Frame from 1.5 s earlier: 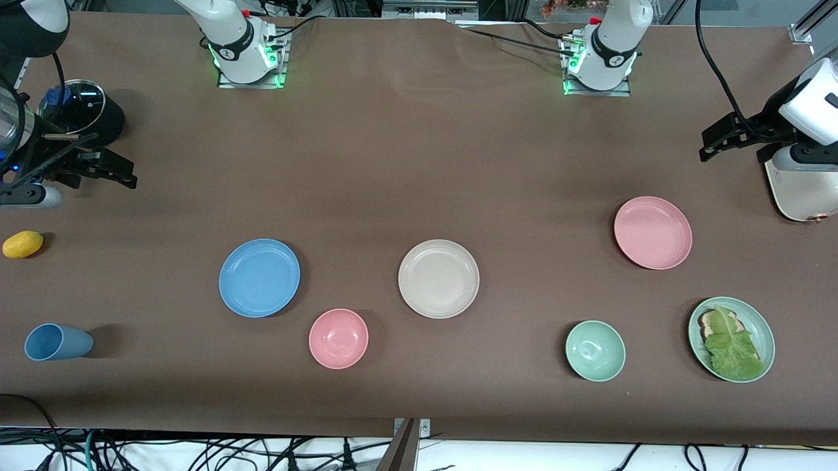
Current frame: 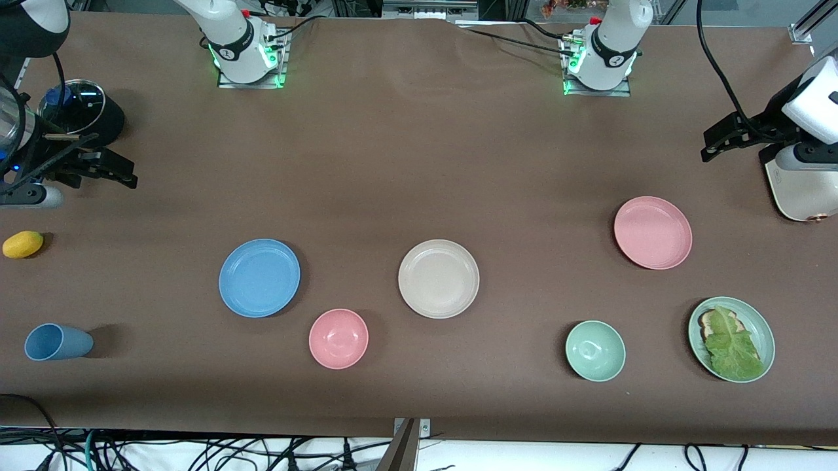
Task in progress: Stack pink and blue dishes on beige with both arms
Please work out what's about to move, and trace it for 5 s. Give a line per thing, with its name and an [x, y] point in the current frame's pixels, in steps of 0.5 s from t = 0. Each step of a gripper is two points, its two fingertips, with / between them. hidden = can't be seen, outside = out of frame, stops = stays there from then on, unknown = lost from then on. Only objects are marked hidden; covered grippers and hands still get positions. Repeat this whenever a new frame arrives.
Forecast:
robot's left gripper: [705, 157]/[758, 158] [705, 158]/[758, 159] [697, 170]/[749, 171] [682, 197]/[730, 198] [675, 204]/[721, 205] [674, 216]/[719, 216] [704, 218]/[748, 222] [726, 214]/[767, 222] [719, 217]/[755, 227] [693, 219]/[727, 227] [680, 220]/[711, 229]

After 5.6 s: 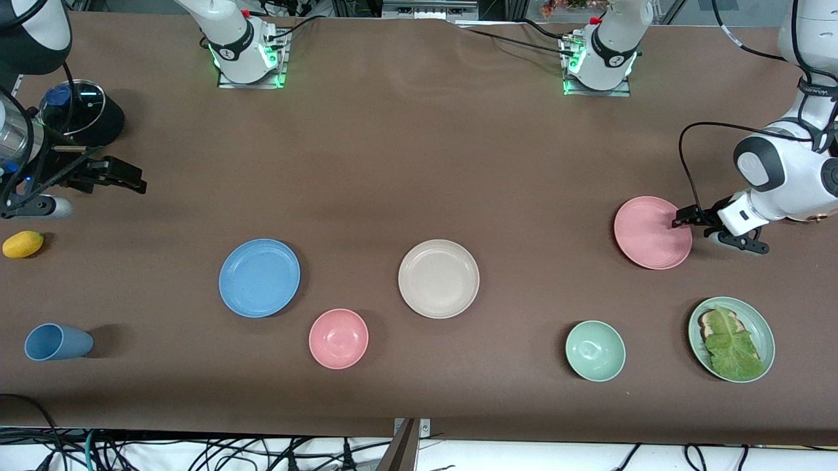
pink plate: [653, 233] [653, 233] [652, 231] [659, 231] [673, 234] [647, 239] [574, 244] [513, 248] [477, 248] [461, 256] [446, 260]
robot's left gripper: [675, 225]/[704, 233] [670, 227]/[697, 235] [678, 233]/[684, 235] [683, 235]/[686, 236] [717, 243]/[720, 244] [693, 250]/[696, 251] [615, 247]/[618, 248] [546, 244]/[548, 244] [512, 242]/[514, 242] [496, 247]/[499, 247] [481, 250]/[483, 249]
robot's right gripper: [94, 189]/[142, 189] [100, 191]/[147, 191] [103, 193]/[149, 193] [109, 197]/[155, 197] [125, 212]/[168, 213] [134, 212]/[176, 213] [153, 231]/[192, 232] [180, 258]/[215, 260] [195, 269]/[228, 271] [200, 268]/[229, 270] [206, 269]/[229, 270]

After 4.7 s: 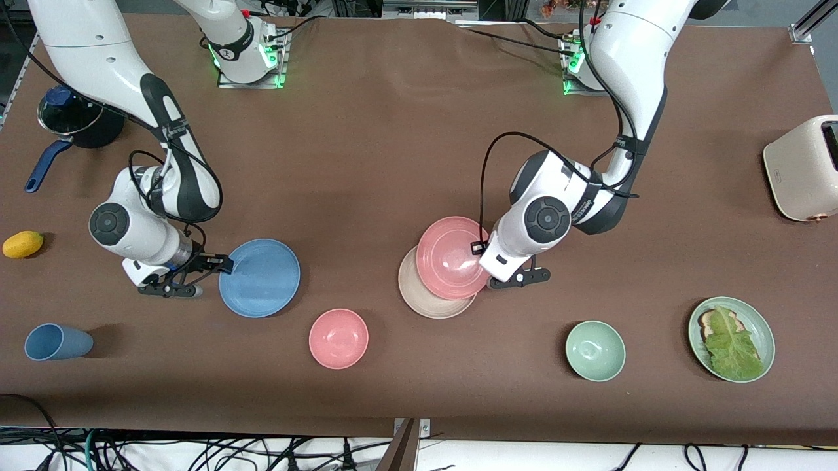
pink plate: [453, 258] [439, 263] [438, 265] [438, 268] [437, 271] [437, 271] [437, 271] [437, 271] [437, 271] hidden hidden
blue plate: [259, 277] [259, 277] [258, 276] [258, 275] [257, 274] [272, 267] [335, 262] [414, 256] [435, 262] [436, 268] [436, 270]
robot's left gripper: [489, 249]/[491, 248] [474, 252]/[477, 251] [472, 255]/[474, 254] [466, 265]/[485, 261] [475, 274]/[507, 268] [554, 273]/[593, 274] [625, 270]/[665, 276] [653, 258]/[697, 267] [695, 192]/[749, 203] [689, 180]/[741, 191] [706, 171]/[762, 173]
robot's right gripper: [203, 269]/[228, 270] [210, 269]/[228, 270] [214, 269]/[225, 270] [219, 270]/[221, 270] [219, 270]/[221, 270] [228, 268]/[230, 268] [280, 258]/[282, 258] [374, 249]/[376, 249] [399, 251]/[401, 251] [396, 258]/[397, 258] [381, 261]/[397, 265]

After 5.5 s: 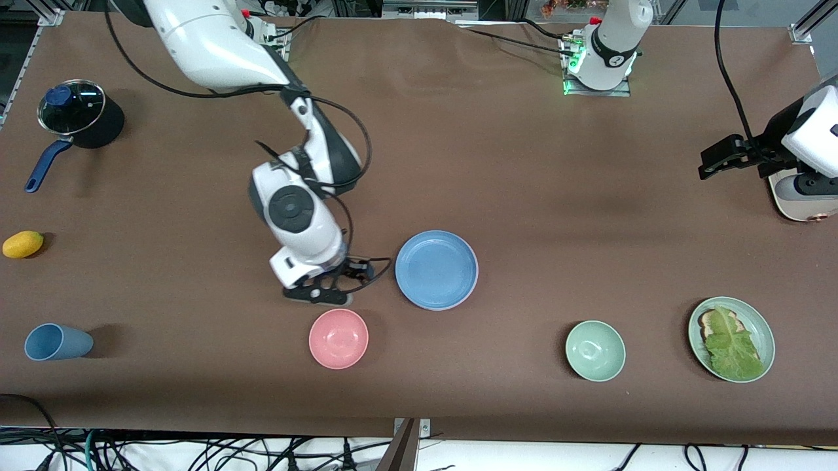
robot's right gripper: [324, 276]/[359, 280] [227, 275]/[269, 281] [141, 241]/[185, 243] [108, 193]/[156, 194] [104, 167]/[153, 169] [106, 166]/[155, 168] [96, 167]/[146, 170] [79, 166]/[132, 168] stops

